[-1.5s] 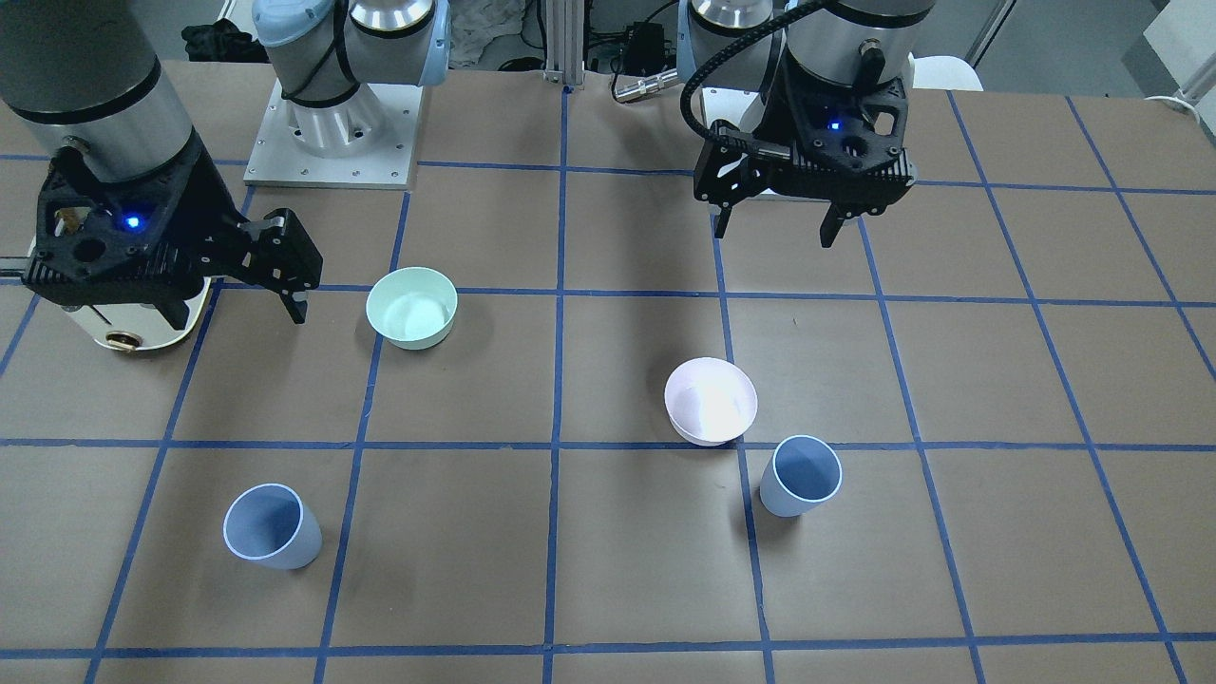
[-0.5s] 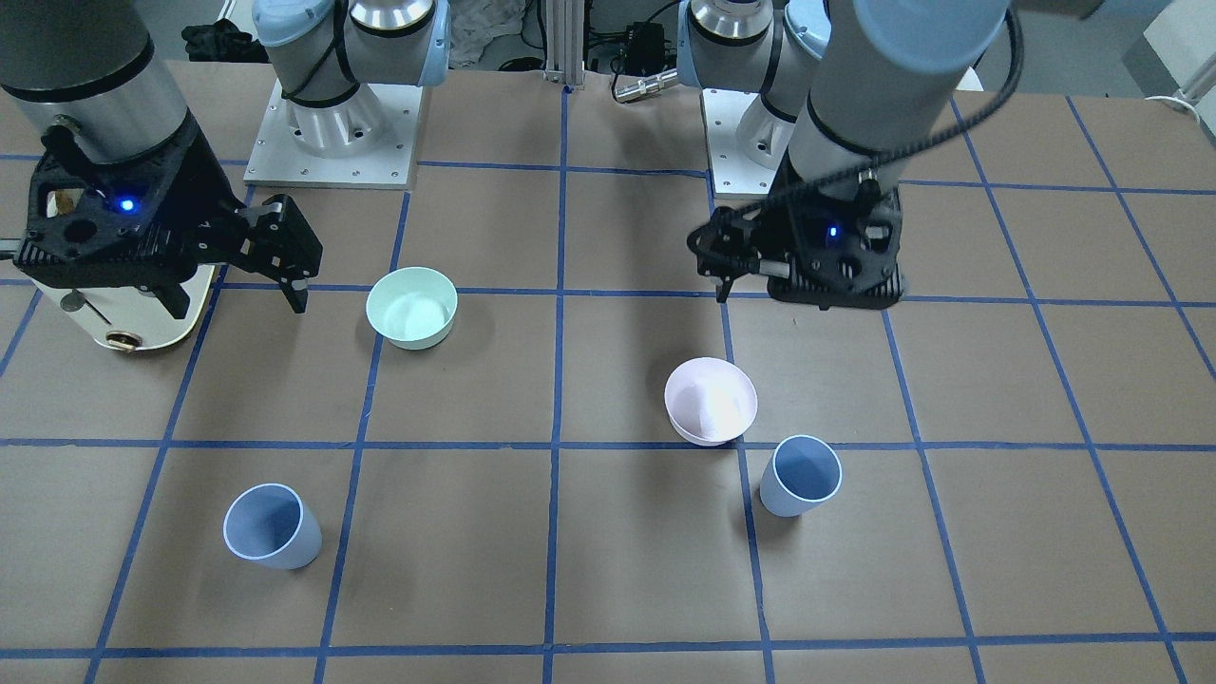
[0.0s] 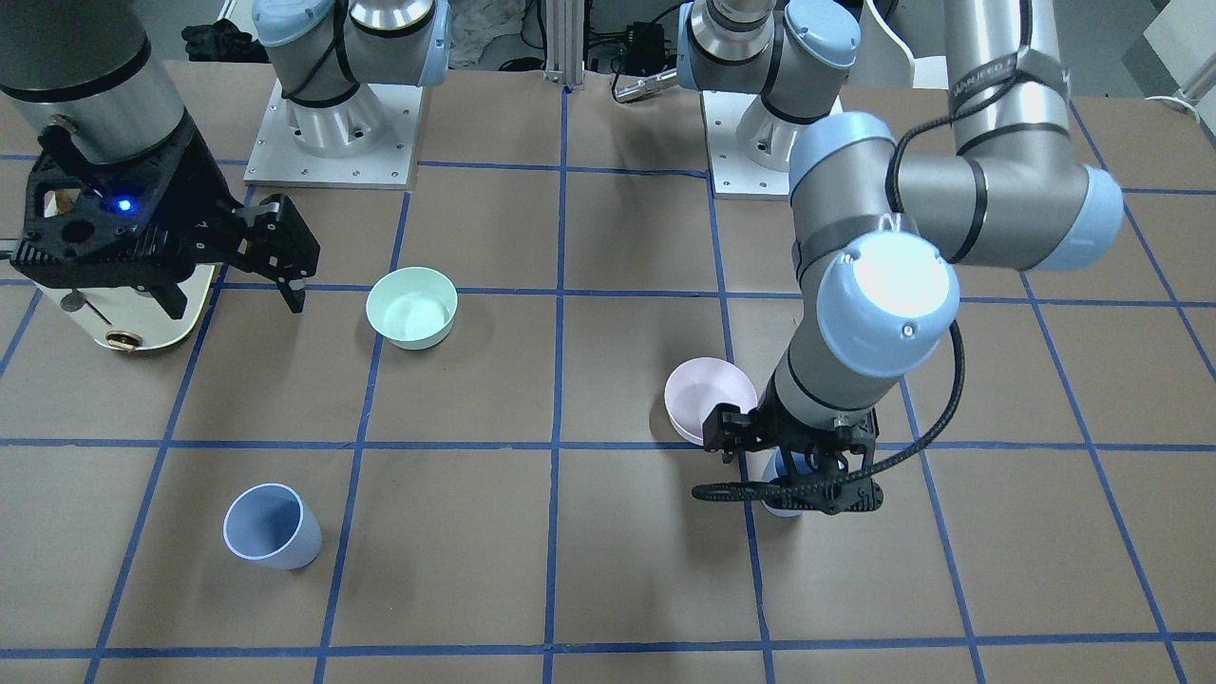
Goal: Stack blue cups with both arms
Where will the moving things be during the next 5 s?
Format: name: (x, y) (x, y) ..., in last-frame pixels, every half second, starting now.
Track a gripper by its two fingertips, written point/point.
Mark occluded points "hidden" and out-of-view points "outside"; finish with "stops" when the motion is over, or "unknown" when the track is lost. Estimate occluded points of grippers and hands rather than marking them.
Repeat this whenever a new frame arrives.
blue cup: (800, 475) (800, 475) (800, 475) (779, 458) (700, 394) (620, 329) (558, 279) (554, 276) stops
robot's left gripper: (817, 453)/(733, 452) (823, 472)/(750, 475) (785, 483)/(775, 483) (679, 443)/(675, 443) (541, 333)/(538, 333) (533, 275)/(530, 276) (536, 280)/(529, 280) (567, 257)/(505, 259) (670, 234)/(583, 238) (837, 262)/(743, 263) (884, 263)/(789, 270)
robot's right gripper: (296, 307)/(187, 312) (295, 307)/(186, 312) (295, 307)/(187, 312) (294, 307)/(185, 312) (292, 307)/(184, 311) (292, 307)/(183, 311) (292, 307)/(184, 311) (291, 306)/(183, 311) (235, 346)/(130, 346) (211, 482)/(114, 481) (246, 522)/(159, 521)

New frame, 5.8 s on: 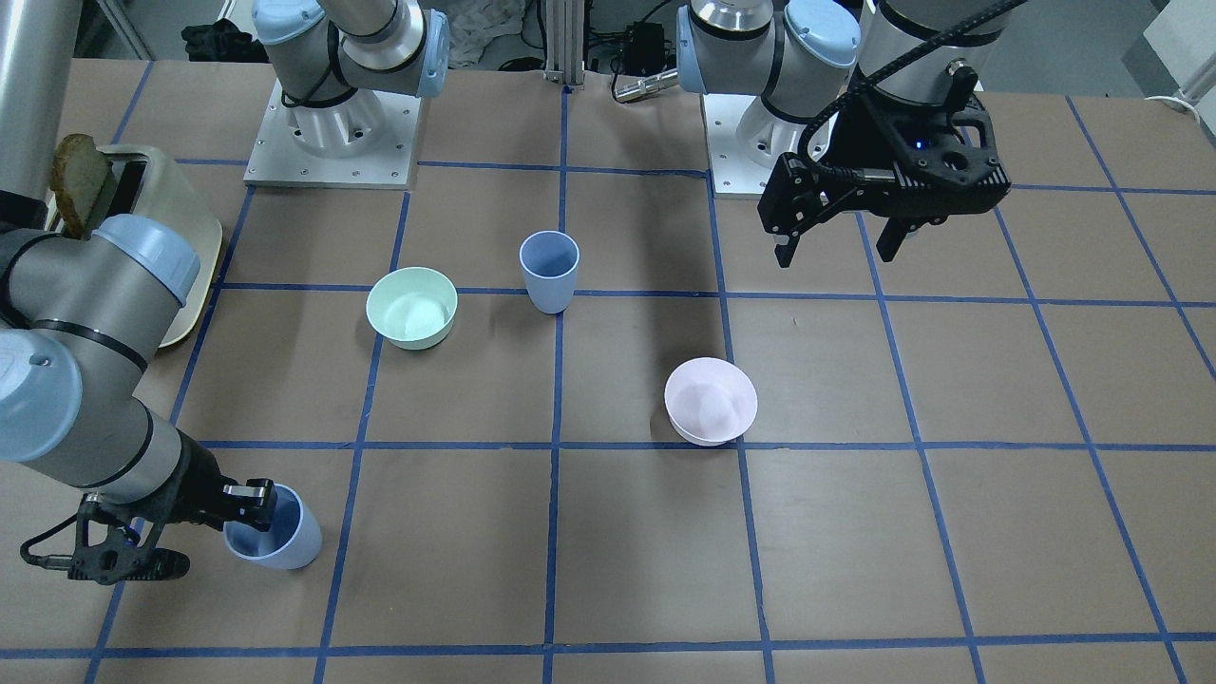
blue cup: (272, 526) (280, 494) (345, 426) (443, 336) (527, 258) (532, 245) (538, 232) (542, 231) (547, 236) (550, 243) (552, 247)
robot's right gripper: (267, 521)/(223, 521) (240, 515)/(236, 515) (348, 396)/(343, 396) (470, 273)/(466, 273) (498, 241)/(494, 241) (499, 233)/(496, 233) (509, 223)/(506, 223) (513, 226)/(509, 226) (515, 238)/(512, 238) (514, 237)/(511, 237) (532, 238)/(488, 239)

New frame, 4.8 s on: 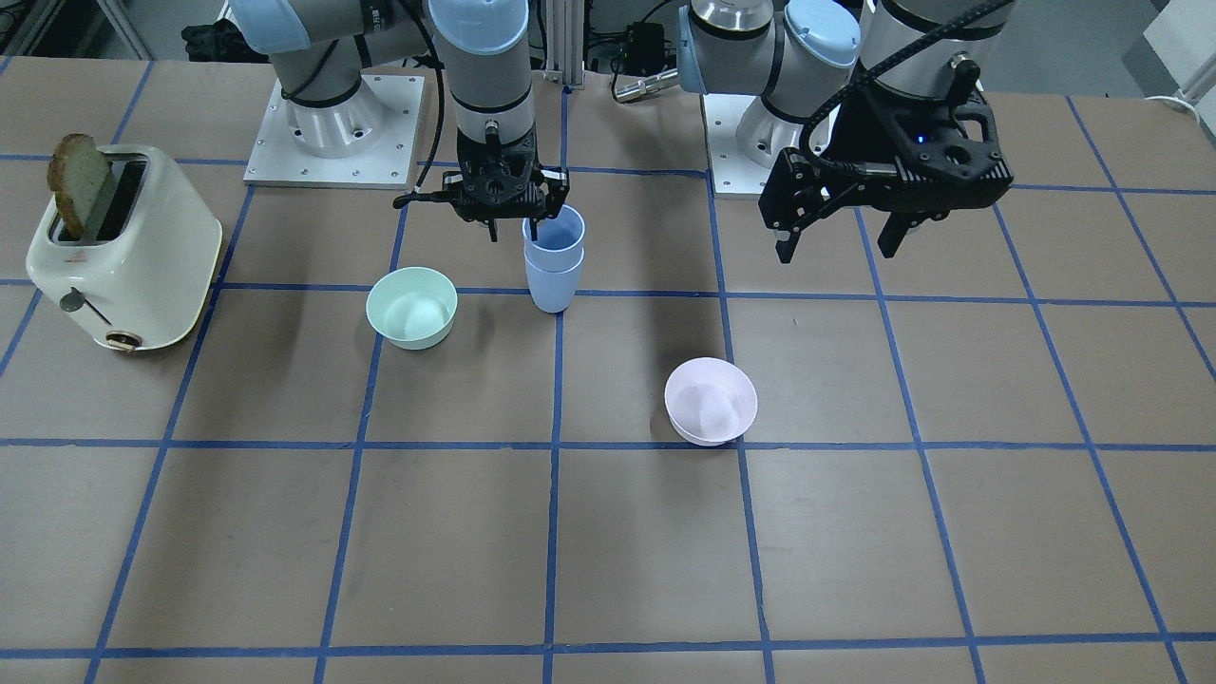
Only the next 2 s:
robot's right gripper: (525, 237)/(499, 238) (518, 252)/(460, 253) (388, 307)/(315, 306) (326, 321)/(222, 318) (318, 302)/(206, 299)

